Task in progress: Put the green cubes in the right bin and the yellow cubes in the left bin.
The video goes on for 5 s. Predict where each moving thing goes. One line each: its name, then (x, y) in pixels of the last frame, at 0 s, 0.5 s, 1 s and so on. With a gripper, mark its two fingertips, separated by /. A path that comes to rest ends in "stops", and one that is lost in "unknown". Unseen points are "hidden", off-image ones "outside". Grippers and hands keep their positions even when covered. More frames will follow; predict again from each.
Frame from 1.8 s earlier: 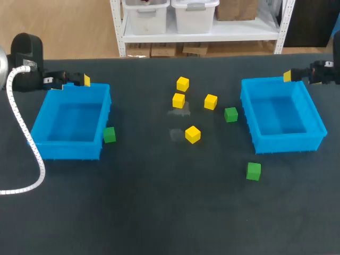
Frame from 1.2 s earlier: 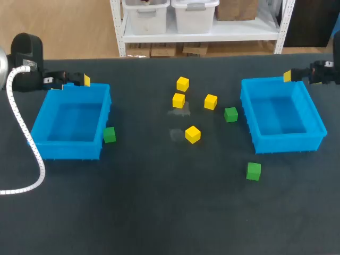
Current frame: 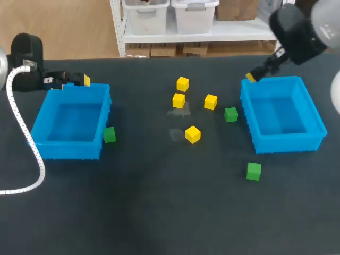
green cube: (231, 115) (231, 115) (231, 115) (231, 115) (231, 115) hidden (230, 101) (249, 88) (270, 102) (279, 119) (280, 120)
robot's right gripper: (251, 78)/(272, 60) (243, 95)/(253, 67) (237, 108)/(237, 80) (233, 118)/(234, 92) (230, 125)/(231, 99) (227, 128)/(229, 109) (226, 116)/(227, 106) (236, 85)/(240, 75) (269, 97)/(276, 87) (265, 107)/(280, 78) (260, 135)/(268, 101)

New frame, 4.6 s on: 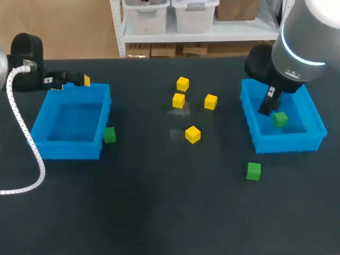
green cube: (253, 171) (253, 171) (253, 171) hidden hidden (253, 171) (253, 171) hidden (239, 110) (257, 91) hidden
robot's right gripper: (264, 109)/(278, 79) (257, 142)/(264, 108) (248, 177)/(253, 144) (249, 183)/(255, 151) (251, 189)/(256, 157) (250, 191)/(254, 160) (252, 188)/(257, 157) (253, 178)/(255, 166) (237, 147)/(240, 136) (268, 95)/(276, 86) (281, 100)/(292, 93)

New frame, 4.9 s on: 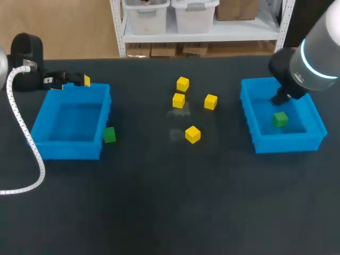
robot's right gripper: (279, 101)/(288, 95) (275, 95)/(294, 75) (233, 103)/(243, 75) (196, 113)/(203, 84) (174, 120)/(179, 92) (155, 131)/(158, 103) (138, 137)/(141, 110) (130, 138)/(131, 114) (125, 140)/(125, 119) (120, 139)/(121, 117) (116, 144)/(118, 121)

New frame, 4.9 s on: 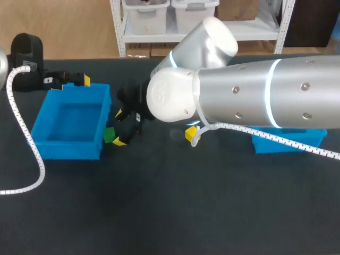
green cube: hidden hidden hidden hidden hidden (280, 120) (280, 120) (280, 120) (283, 125) stops
green cube: (109, 135) (109, 135) (110, 132) (123, 114) (163, 82) (213, 63) (249, 65) (285, 67) (262, 99) (256, 107) (256, 107)
robot's left gripper: (61, 86)/(87, 83) (61, 86)/(87, 83) (61, 86)/(87, 83) (61, 86)/(87, 83) (61, 86)/(87, 83) (61, 86)/(87, 83) (61, 86)/(87, 83) (61, 86)/(87, 83) (61, 86)/(87, 83) (61, 86)/(87, 83) (87, 57)/(111, 65)
robot's right gripper: (117, 142)/(119, 119) (111, 146)/(114, 123) (108, 142)/(110, 134) (119, 121)/(121, 113) (155, 90)/(158, 81) (227, 63)/(233, 56) (279, 69)/(286, 63) (290, 72)/(297, 65) (284, 82)/(300, 68) (284, 86)/(306, 67) (284, 86)/(306, 67)

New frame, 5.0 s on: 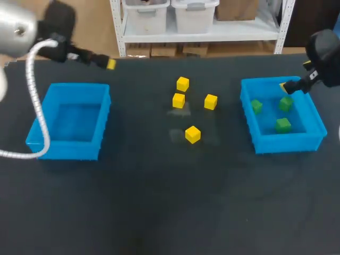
yellow cube: (178, 101) (178, 101) (178, 101) (178, 101) (178, 101) (182, 101) (175, 86) (139, 69) (108, 89) (89, 128) (86, 136)
robot's left gripper: (87, 57)/(111, 65) (134, 61)/(159, 66) (164, 77)/(189, 84) (170, 88)/(194, 96) (168, 97)/(192, 105) (173, 102)/(187, 107) (176, 89)/(184, 92) (133, 65)/(142, 66) (84, 88)/(95, 87) (68, 108)/(92, 106) (89, 85)/(120, 86)

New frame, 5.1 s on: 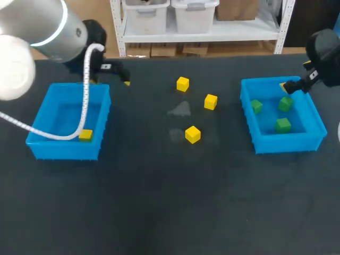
yellow cube: (183, 84) (183, 84) (183, 84) (183, 84) (185, 85) (180, 76) (158, 64) (115, 72) (83, 111) (66, 134) (59, 137)
robot's left gripper: (98, 81)/(127, 82) (148, 66)/(173, 72) (168, 72)/(192, 77) (173, 80)/(196, 85) (178, 84)/(194, 88) (178, 84)/(186, 87) (154, 62)/(162, 63) (106, 63)/(116, 63) (70, 110)/(80, 110) (75, 105)/(103, 105) (135, 94)/(161, 103)

